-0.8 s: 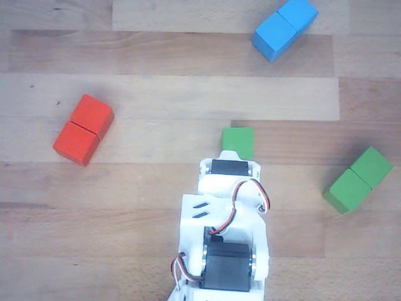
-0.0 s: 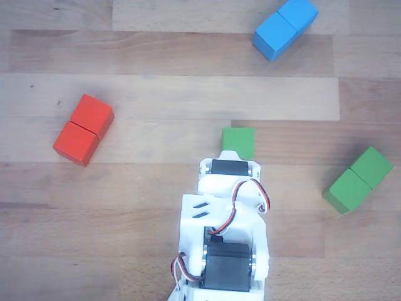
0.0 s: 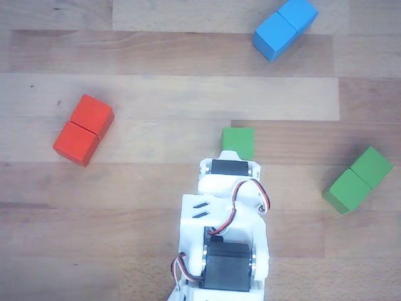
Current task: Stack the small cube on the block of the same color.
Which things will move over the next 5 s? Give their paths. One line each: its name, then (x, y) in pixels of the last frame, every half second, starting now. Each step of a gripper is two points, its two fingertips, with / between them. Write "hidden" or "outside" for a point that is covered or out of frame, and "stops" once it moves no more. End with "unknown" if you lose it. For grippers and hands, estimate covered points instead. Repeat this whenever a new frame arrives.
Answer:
white robot gripper: (229, 152)/(229, 159) (229, 152)/(229, 159) (229, 151)/(229, 159) (231, 143)/(230, 154) (232, 134)/(231, 148) (234, 123)/(232, 153) (234, 122)/(232, 166) (244, 113)/(239, 157) (243, 117)/(239, 160) (242, 120)/(238, 163) (241, 125)/(238, 161)

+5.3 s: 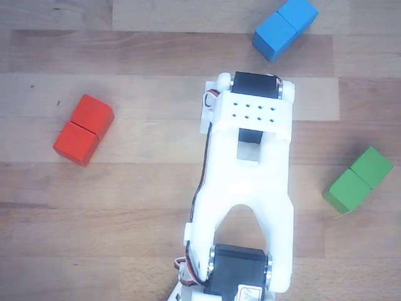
white robot gripper: (240, 127)/(237, 159) (241, 129)/(239, 159) (252, 129)/(247, 159) (295, 101)/(286, 132) (354, 116)/(337, 143) (384, 146)/(359, 169) (383, 151)/(358, 174) (382, 156)/(356, 178) (383, 144)/(353, 175) (345, 108)/(324, 147) (254, 83)/(251, 122)

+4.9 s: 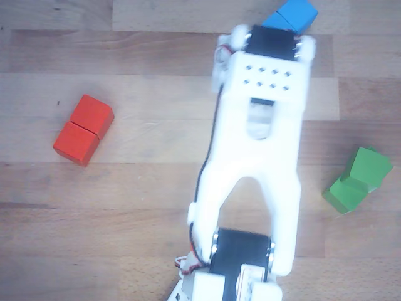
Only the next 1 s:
white robot gripper: (263, 81)/(258, 121) (219, 89)/(220, 127) (221, 167)/(221, 177)

